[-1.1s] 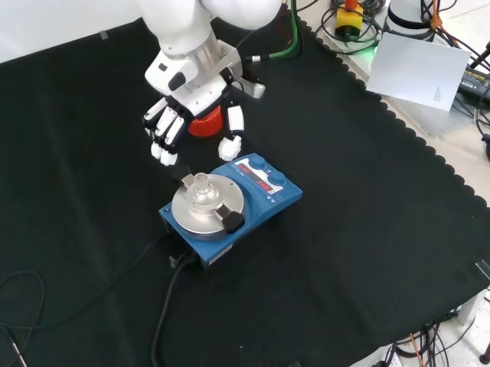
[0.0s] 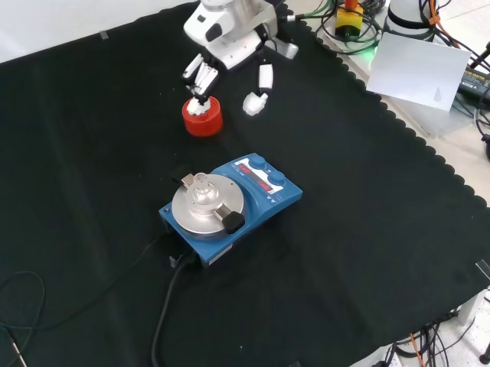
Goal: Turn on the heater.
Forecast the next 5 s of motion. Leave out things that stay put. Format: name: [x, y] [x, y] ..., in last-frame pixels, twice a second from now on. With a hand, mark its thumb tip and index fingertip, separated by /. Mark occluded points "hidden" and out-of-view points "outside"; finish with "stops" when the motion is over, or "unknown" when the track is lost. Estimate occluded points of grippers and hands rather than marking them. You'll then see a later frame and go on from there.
white five-fingered robot hand: [250, 110]/[194, 111] [270, 93]/[217, 96] [283, 96]/[234, 106] [292, 103]/[249, 120] [299, 111]/[261, 134] [306, 120]/[271, 149] [308, 127]/[275, 158] [308, 131]/[275, 163] [308, 134]/[276, 166] [308, 137]/[276, 169] [308, 139]/[276, 172]

